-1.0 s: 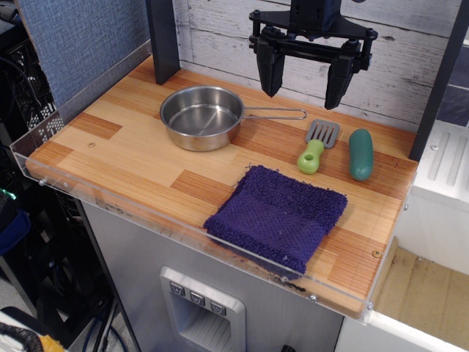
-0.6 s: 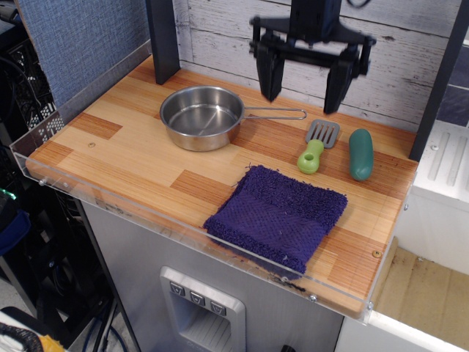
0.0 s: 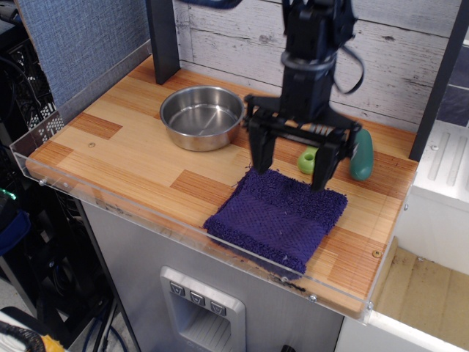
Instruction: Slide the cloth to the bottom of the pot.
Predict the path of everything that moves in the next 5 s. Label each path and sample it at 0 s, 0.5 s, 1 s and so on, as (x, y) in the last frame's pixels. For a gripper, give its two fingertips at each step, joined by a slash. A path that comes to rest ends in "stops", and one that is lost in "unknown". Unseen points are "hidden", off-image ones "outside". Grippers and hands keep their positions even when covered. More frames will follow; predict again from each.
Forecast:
purple cloth: (277, 219) (277, 219) (277, 219) (277, 219) (276, 219) (275, 218) (240, 206) (184, 185) (144, 169) (129, 162) (128, 161)
black robot gripper: (262, 174)/(317, 191) (257, 185)/(312, 206) (263, 195)/(317, 217) (260, 208)/(312, 231) (259, 218)/(308, 241) (258, 218)/(307, 241) (221, 208)/(269, 228) (158, 190)/(202, 204) (119, 175)/(156, 184) (103, 164)/(139, 175) (100, 144)/(139, 158)

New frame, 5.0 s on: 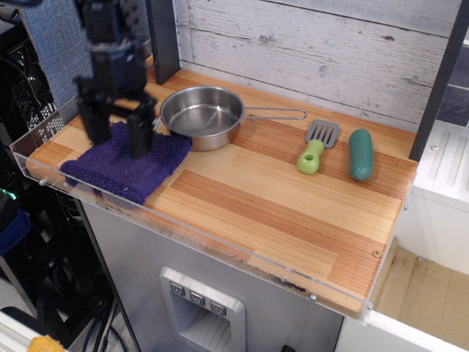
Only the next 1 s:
black robot gripper: (100, 144)/(139, 158) (119, 124)/(162, 141) (138, 105)/(184, 124)

